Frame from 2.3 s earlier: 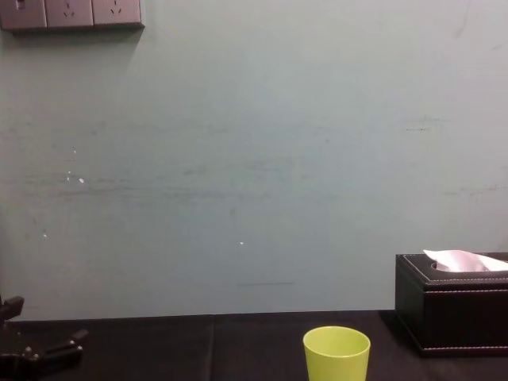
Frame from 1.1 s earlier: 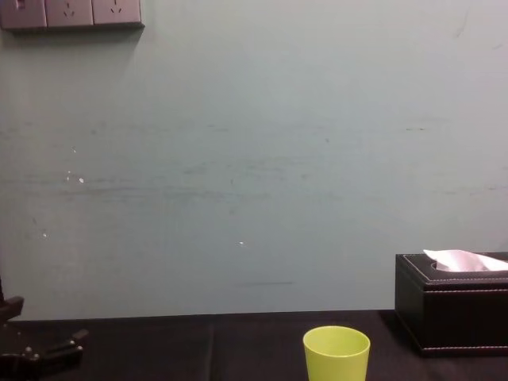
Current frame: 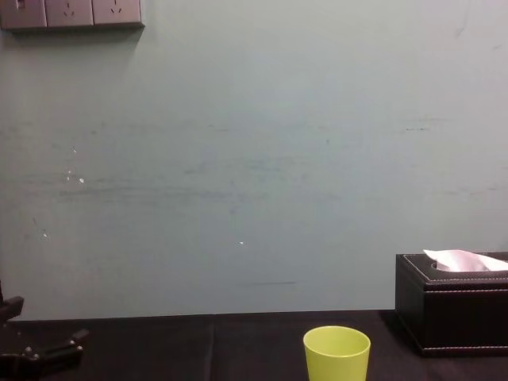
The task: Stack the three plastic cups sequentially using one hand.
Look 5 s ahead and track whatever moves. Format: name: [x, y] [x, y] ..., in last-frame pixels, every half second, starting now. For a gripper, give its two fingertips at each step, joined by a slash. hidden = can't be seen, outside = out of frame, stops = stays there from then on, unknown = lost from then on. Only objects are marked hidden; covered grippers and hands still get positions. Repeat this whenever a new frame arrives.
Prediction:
blue plastic cup: hidden [498, 379] [489, 318] [442, 274] [390, 279] [358, 292] [342, 291] [337, 290] [335, 294] [336, 302] [335, 312]
right gripper: outside outside [460, 297]/[498, 268] [411, 269]/[450, 243] [358, 275]/[396, 251] [327, 290]/[364, 265] [311, 289]/[348, 264] [307, 288]/[343, 263] [306, 291]/[342, 267] [307, 299]/[342, 274] [305, 308]/[343, 281]

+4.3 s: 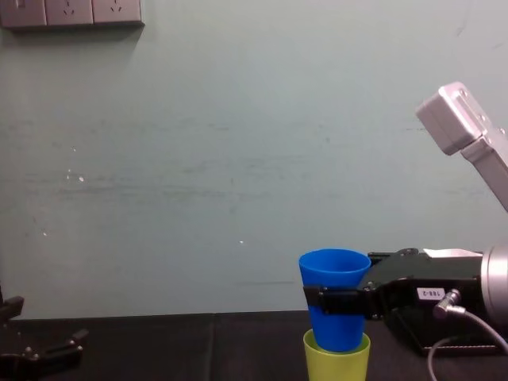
blue plastic cup: [336, 298] [335, 308] [335, 325] [337, 364] stops
right gripper: [307, 295]/[342, 271] [306, 305]/[343, 278] [305, 312]/[345, 282] [307, 311]/[350, 275] [328, 313]/[365, 273] [374, 356]/[390, 302] outside outside outside outside outside

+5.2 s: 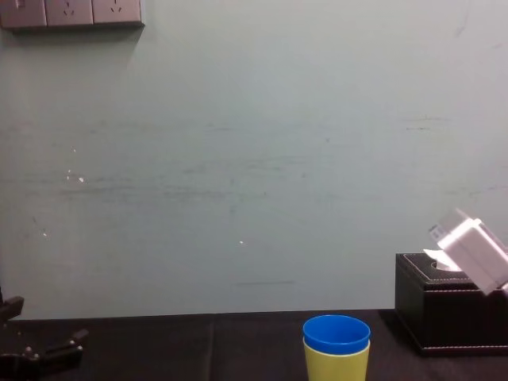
purple plastic cup: hidden hidden hidden hidden [292, 379] [304, 362] [324, 281] [338, 268] [343, 273] [338, 278] [333, 285]
right gripper: outside outside outside outside [268, 379]/[294, 379] [276, 361]/[307, 335] [294, 280]/[327, 252] [308, 265]/[344, 243] [314, 270]/[348, 248] [309, 276]/[343, 253] [304, 284]/[337, 261]

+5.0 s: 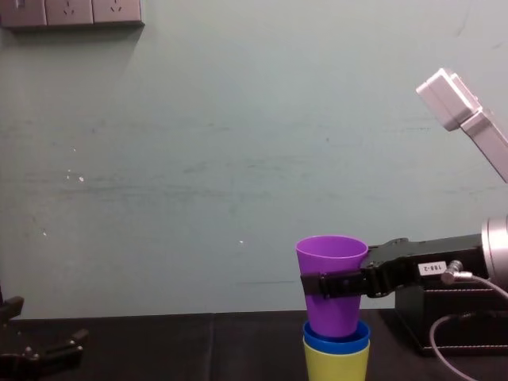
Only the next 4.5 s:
purple plastic cup: [333, 285] [334, 291] [335, 297] [336, 304] [337, 343] [337, 352] stops
right gripper: [304, 284]/[337, 261] [306, 290]/[339, 267] [308, 296]/[341, 273] [309, 303]/[341, 280] [307, 306]/[341, 280] [306, 305]/[341, 278] [333, 290]/[370, 262] [389, 288]/[428, 259] [433, 317]/[472, 288] [444, 333]/[483, 303]

